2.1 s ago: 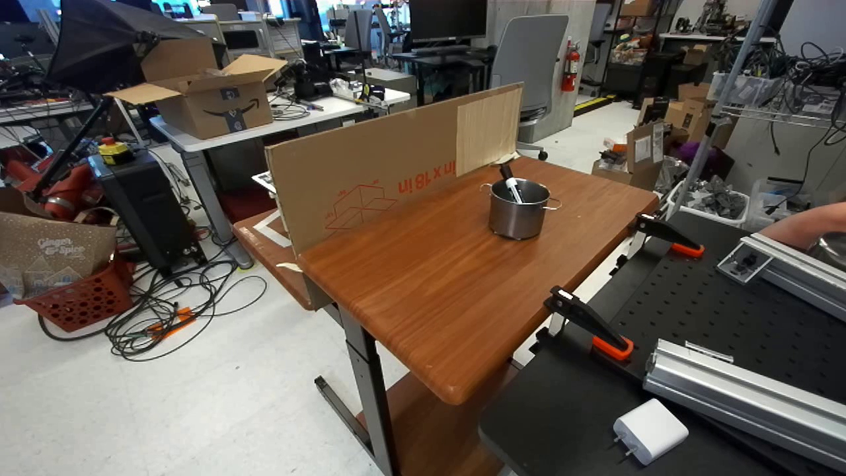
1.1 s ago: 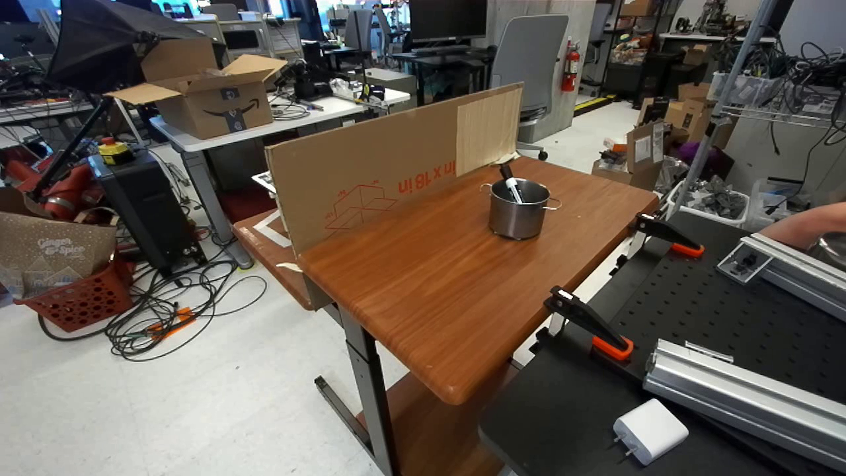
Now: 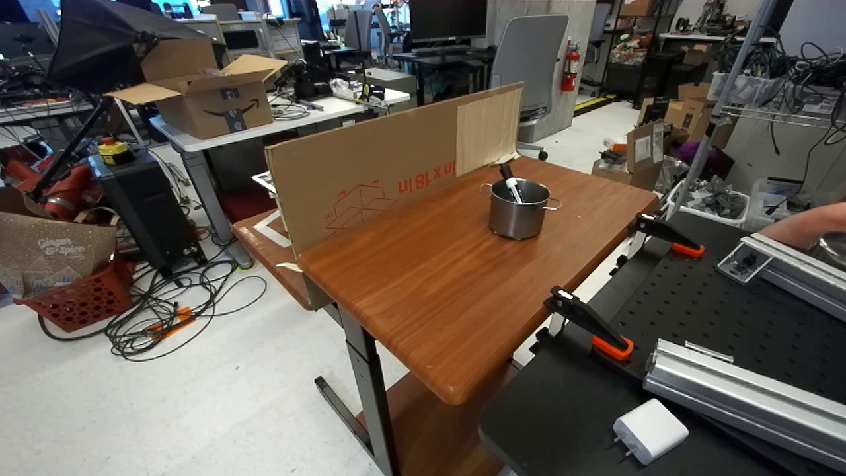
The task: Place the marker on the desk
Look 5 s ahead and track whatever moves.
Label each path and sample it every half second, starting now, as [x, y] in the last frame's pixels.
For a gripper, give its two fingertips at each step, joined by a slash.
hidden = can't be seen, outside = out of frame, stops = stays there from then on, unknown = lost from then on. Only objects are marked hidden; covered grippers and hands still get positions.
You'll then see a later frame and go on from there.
gripper: outside outside outside outside [669, 15]/[621, 33] [602, 56]/[560, 66] [562, 91]/[521, 101] [539, 123]/[500, 134] [531, 151]/[493, 164] [524, 162]/[487, 175] [510, 174]/[488, 182]

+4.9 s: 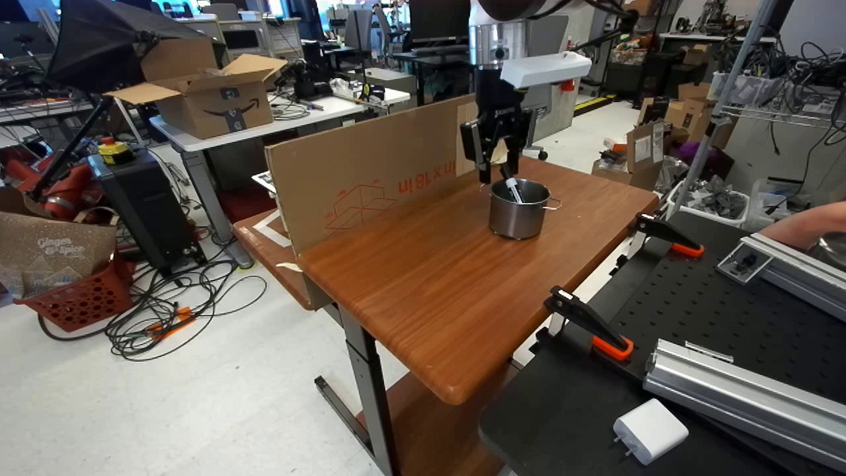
white marker with black cap: [517, 197] [515, 197] [512, 190] [506, 178] [490, 181] [474, 191] [455, 223] [437, 238] [433, 244] stops
gripper: [512, 173]/[487, 183] [501, 177]/[494, 179] [500, 174]/[493, 177] [494, 142]/[486, 144] [481, 118]/[473, 119] [457, 167]/[448, 169] [438, 197]/[430, 200] [417, 214]/[409, 218] [415, 231]/[407, 235] [414, 229]/[402, 236] [426, 219]/[391, 238]

